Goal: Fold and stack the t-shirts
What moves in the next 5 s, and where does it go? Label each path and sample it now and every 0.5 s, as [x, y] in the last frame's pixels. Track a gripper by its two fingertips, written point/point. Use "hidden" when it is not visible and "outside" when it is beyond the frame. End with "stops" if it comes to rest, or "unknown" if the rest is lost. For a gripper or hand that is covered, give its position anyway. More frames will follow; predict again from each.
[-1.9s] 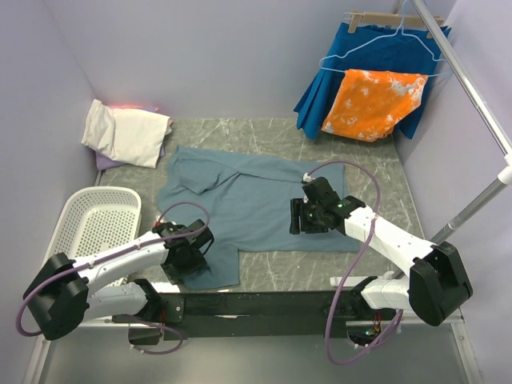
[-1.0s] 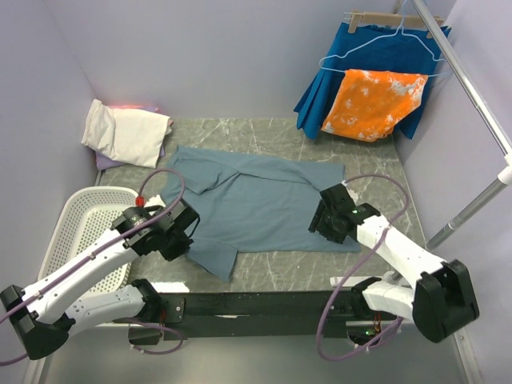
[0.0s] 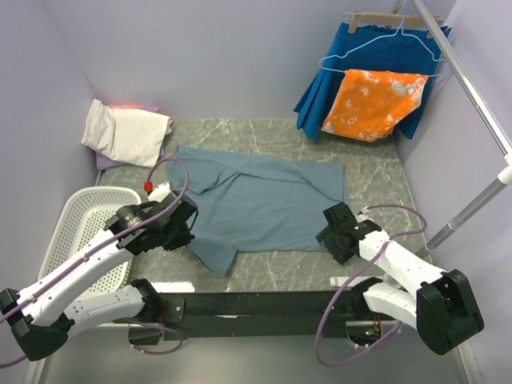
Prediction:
grey-blue t-shirt: [251, 206] [251, 206] [250, 203] [251, 194] [251, 190] [254, 186] stops
robot's left gripper: [188, 239]/[188, 239] [188, 240]/[188, 240] [186, 229]/[186, 229] [191, 188]/[191, 188] [185, 177]/[186, 177] [159, 166]/[183, 154] [180, 182]/[204, 171] [190, 190]/[214, 180] [190, 195]/[213, 185] [185, 199]/[209, 190] [180, 204]/[204, 195]
robot's right gripper: [321, 241]/[334, 256] [324, 244]/[324, 244] [322, 229]/[322, 229] [329, 217]/[329, 217] [324, 196]/[324, 196] [332, 181]/[352, 190] [328, 196]/[348, 205] [330, 209]/[342, 214] [343, 204]/[343, 204] [352, 190]/[358, 191] [339, 189]/[359, 198]

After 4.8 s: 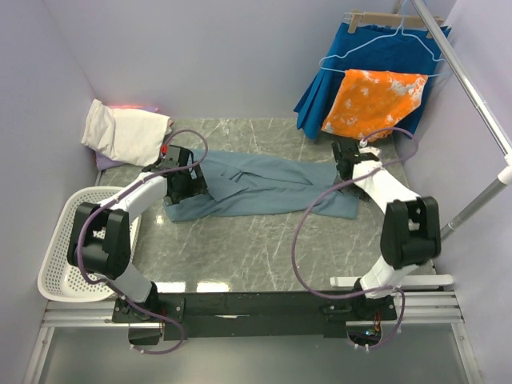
grey-blue t-shirt: [254, 186] [254, 186] [254, 186] [256, 188] [255, 194] [254, 197] [254, 198] [254, 203] [246, 225] [242, 232] [245, 233]
robot's left gripper: [180, 201]/[205, 192] [180, 207]/[204, 198] [166, 211]/[190, 201] [169, 210]/[193, 201] [159, 206]/[182, 196] [151, 206]/[174, 195] [175, 188]/[198, 175] [194, 177]/[214, 165] [202, 141]/[221, 132] [195, 150]/[215, 139] [196, 183]/[216, 170]
robot's right gripper: [346, 192]/[366, 200] [333, 210]/[353, 217] [337, 211]/[357, 215] [341, 217]/[362, 218] [337, 233]/[357, 227] [304, 243]/[328, 237] [293, 197]/[316, 197] [300, 202]/[320, 203] [267, 254]/[287, 248] [260, 175]/[283, 173] [236, 173]/[253, 172]

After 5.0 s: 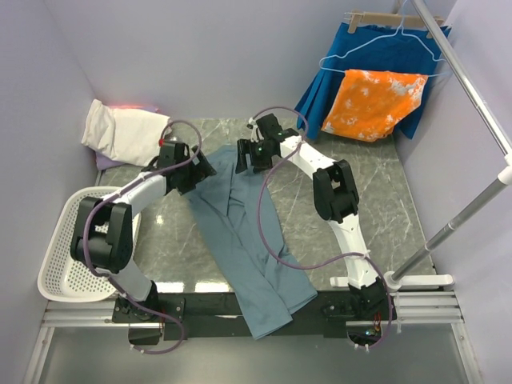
grey-blue t-shirt: [245, 234] [246, 232] [241, 210] [242, 206] stops
robot's left gripper: [196, 186]/[216, 172] [211, 175]/[228, 161] [235, 144]/[250, 133] [219, 148]/[237, 139] [219, 200]/[240, 194] [214, 220]/[236, 213] [218, 224]/[240, 216] [220, 223]/[241, 216] stops
robot's right gripper: [236, 173]/[252, 172] [237, 172]/[254, 172] [258, 159]/[276, 162] [281, 149]/[299, 154] [263, 216]/[281, 212] [263, 278]/[279, 269] [254, 280]/[269, 272] [262, 279]/[266, 278] [280, 284]/[282, 283] [278, 285]/[287, 281] [262, 283]/[270, 279]

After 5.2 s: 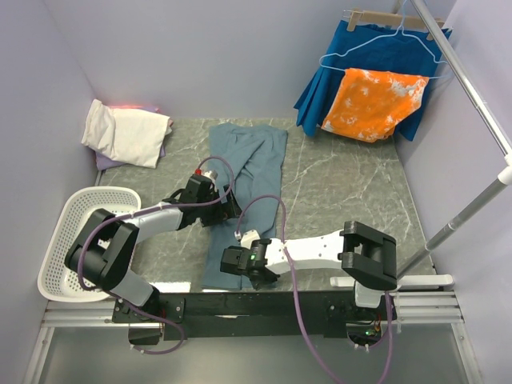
robot's left gripper: [222, 221]/[243, 214] [221, 221]/[243, 214] [221, 221]/[242, 215] [217, 224]/[239, 218] [209, 219]/[232, 213] [223, 210]/[245, 204] [255, 195]/[274, 191] [262, 200]/[281, 196] stops
robot's right gripper: [264, 282]/[268, 281] [273, 281]/[273, 281] [292, 284]/[292, 284] [288, 280]/[312, 274] [278, 221]/[299, 221] [273, 231]/[292, 230] [274, 239]/[293, 238] [275, 234]/[294, 235] [279, 233]/[298, 236] [285, 236]/[304, 240] [308, 249]/[326, 252]

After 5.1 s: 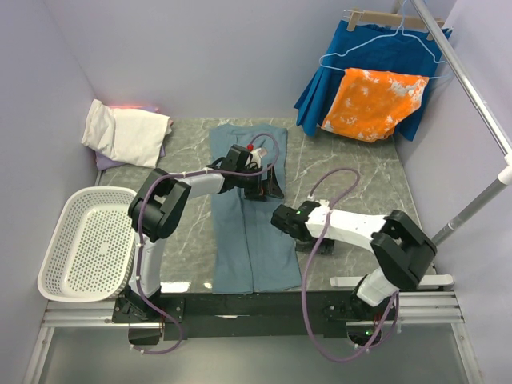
grey-blue t-shirt: [252, 209] [252, 209] [252, 209] [252, 209] [251, 209] [251, 211] [251, 208] [250, 192] [250, 181] stops
robot's left gripper: [265, 200]/[283, 197] [245, 183]/[267, 181] [206, 255]/[229, 249] [203, 285]/[226, 276] [213, 292]/[228, 288] [217, 293]/[217, 293] [215, 285]/[215, 285] [218, 230]/[219, 230] [219, 188]/[219, 188] [200, 175]/[225, 168] [225, 187]/[246, 181]
robot's right gripper: [311, 249]/[330, 252] [289, 237]/[312, 240] [287, 268]/[307, 269] [286, 272]/[306, 273] [280, 272]/[295, 275] [289, 278]/[289, 278] [287, 278]/[287, 278] [283, 228]/[283, 228] [277, 188]/[277, 188] [276, 172]/[294, 173] [258, 191]/[273, 191]

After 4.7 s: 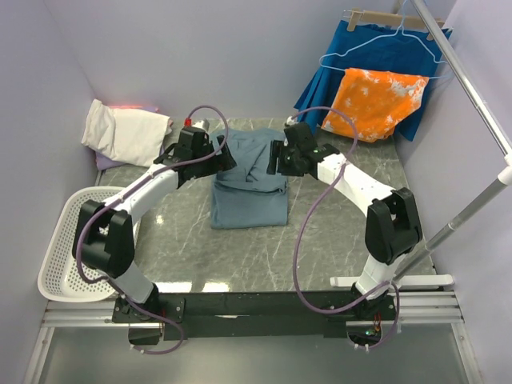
robot's left gripper: [213, 171]/[236, 165] [229, 197]/[250, 190] [227, 177]/[248, 170] [200, 182]/[223, 175] [200, 217]/[215, 212] [208, 215]/[216, 212] [213, 212]/[215, 212] [212, 215]/[212, 215] [199, 221]/[199, 221] [201, 214]/[216, 209] [214, 217]/[221, 215]
robot's right gripper: [267, 172]/[284, 173] [256, 197]/[271, 198] [260, 182]/[277, 183] [277, 173]/[294, 176] [280, 206]/[294, 208] [279, 204]/[293, 206] [280, 206]/[289, 207] [285, 208]/[285, 208] stops

